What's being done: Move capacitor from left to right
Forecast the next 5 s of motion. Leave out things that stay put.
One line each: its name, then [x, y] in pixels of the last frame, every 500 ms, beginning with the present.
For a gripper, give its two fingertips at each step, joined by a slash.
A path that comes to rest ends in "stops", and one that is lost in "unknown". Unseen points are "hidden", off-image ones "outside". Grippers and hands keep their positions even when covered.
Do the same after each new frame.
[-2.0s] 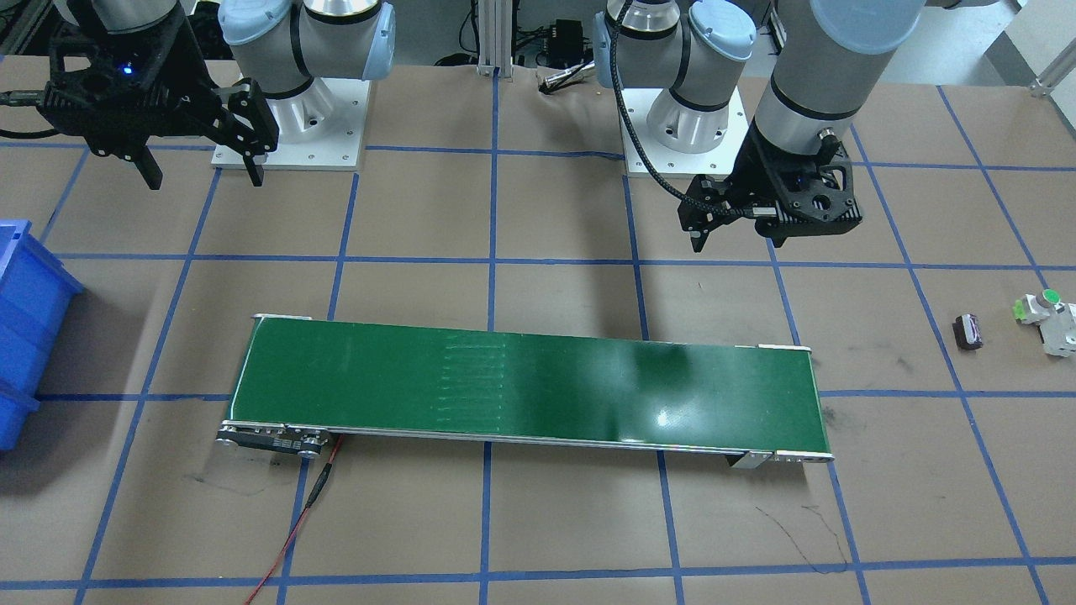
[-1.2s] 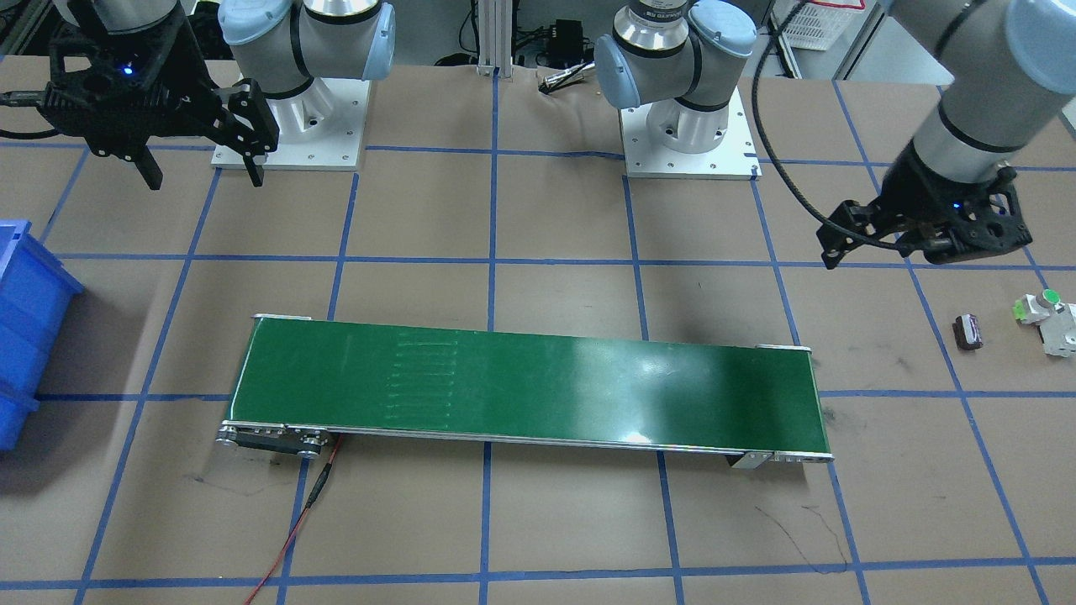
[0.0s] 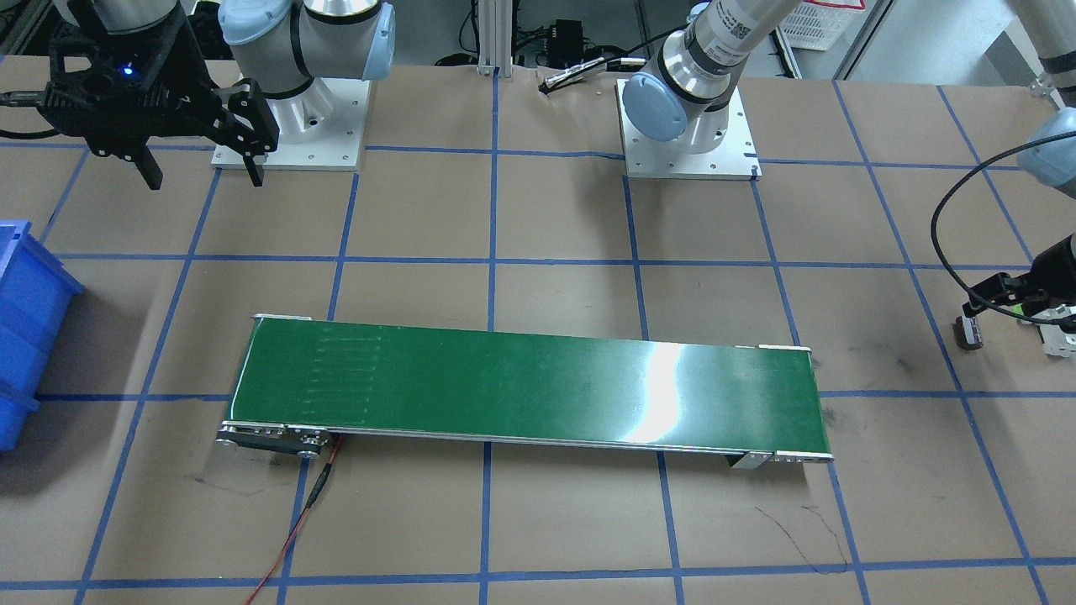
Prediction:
small dark capacitor: [967, 331] [967, 331] [967, 330] [968, 328] [970, 325] [956, 333] [923, 351] [854, 372] [821, 382] [787, 391] [753, 393]
robot's left gripper: [1021, 311]/[966, 312] [1008, 316]/[956, 315] [997, 316]/[947, 314] [982, 320]/[944, 317] [971, 319]/[954, 318] [985, 304]/[965, 302] [929, 336]/[904, 333] [835, 370]/[812, 366] [808, 380]/[787, 376] [799, 378]/[772, 375] [826, 328]/[762, 324]
robot's right gripper: [257, 184]/[164, 186] [257, 184]/[164, 186] [257, 184]/[164, 186] [257, 184]/[164, 186] [257, 184]/[164, 186] [257, 183]/[164, 186] [261, 200]/[170, 203] [276, 262]/[192, 266] [285, 306]/[205, 310] [289, 308]/[209, 313] [297, 311]/[217, 317]

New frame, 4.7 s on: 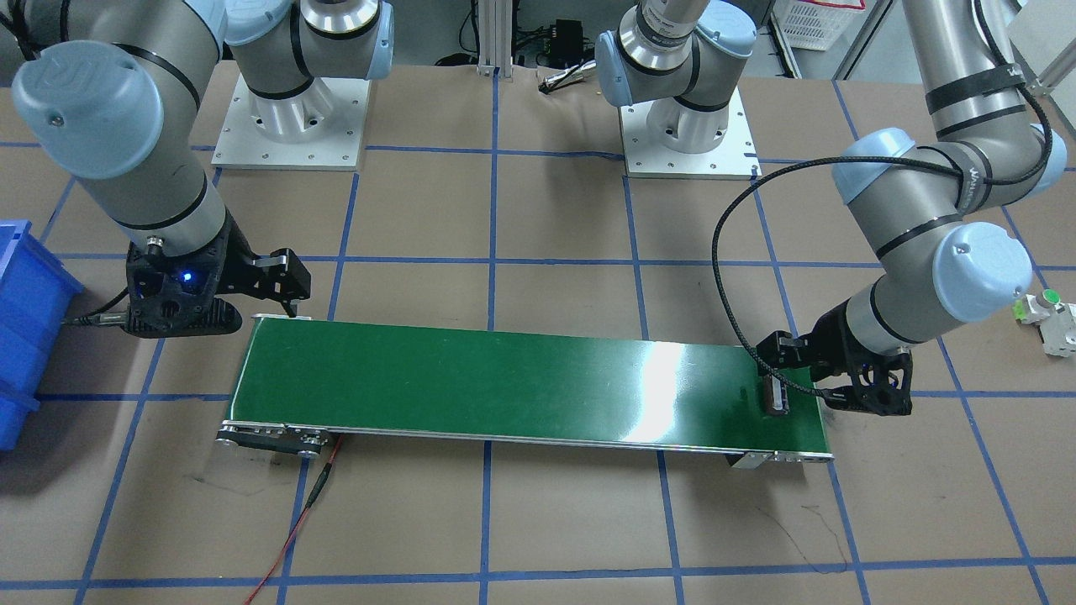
small dark capacitor: [775, 395] [741, 392] [707, 390] [672, 387] [637, 385] [604, 384] [572, 382] [540, 380] [507, 377] [472, 375] [436, 374]
robot's left gripper: [808, 373]/[761, 368] [836, 293]/[769, 291] [834, 245]/[761, 246] [808, 241]/[735, 240] [806, 239]/[733, 238] [806, 239]/[733, 238] [800, 240]/[727, 239] stops
robot's right gripper: [290, 309]/[210, 313] [308, 319]/[230, 325] [336, 351]/[265, 359] [343, 351]/[275, 360] [345, 352]/[276, 361] [344, 355]/[276, 364] [346, 360]/[280, 369] [347, 360]/[281, 369] [347, 360]/[281, 369] [348, 362]/[282, 371] [355, 365]/[289, 371]

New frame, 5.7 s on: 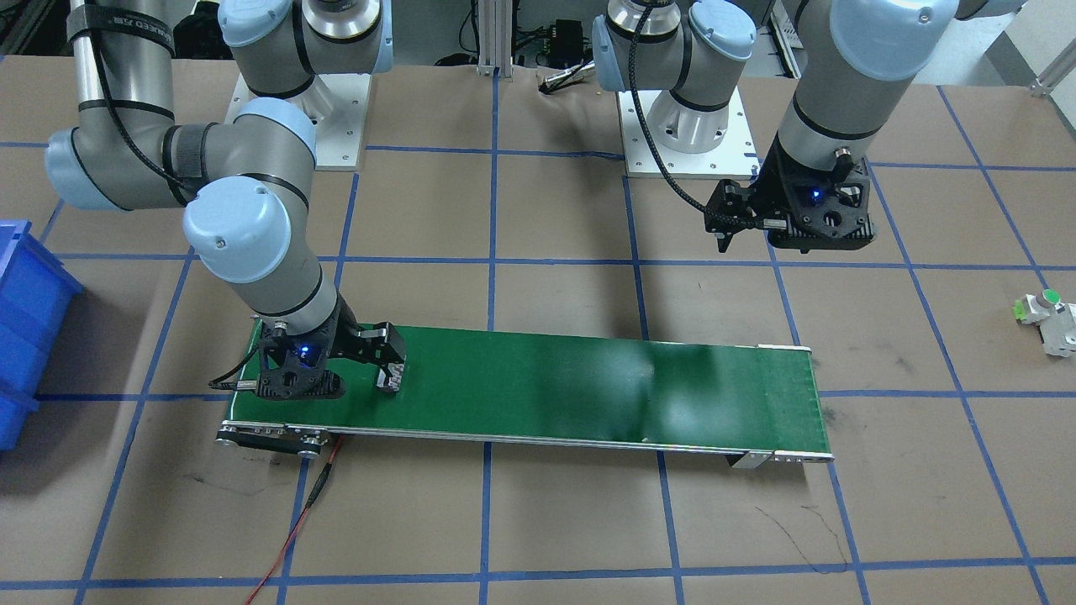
robot's left gripper: [798, 248]/[724, 247] [798, 248]/[724, 248] [798, 248]/[724, 248] [797, 248]/[723, 248] [798, 248]/[724, 248] [797, 249]/[723, 248] [798, 249]/[724, 248] [797, 249]/[723, 248] [797, 249]/[723, 248] [774, 244]/[701, 241] [770, 244]/[698, 241]
robot's right gripper: [387, 369]/[323, 371] [376, 372]/[316, 373] [330, 367]/[303, 369] [302, 367]/[276, 369] [136, 350]/[105, 351] outside outside outside outside [37, 277]/outside [221, 229]/[128, 237]

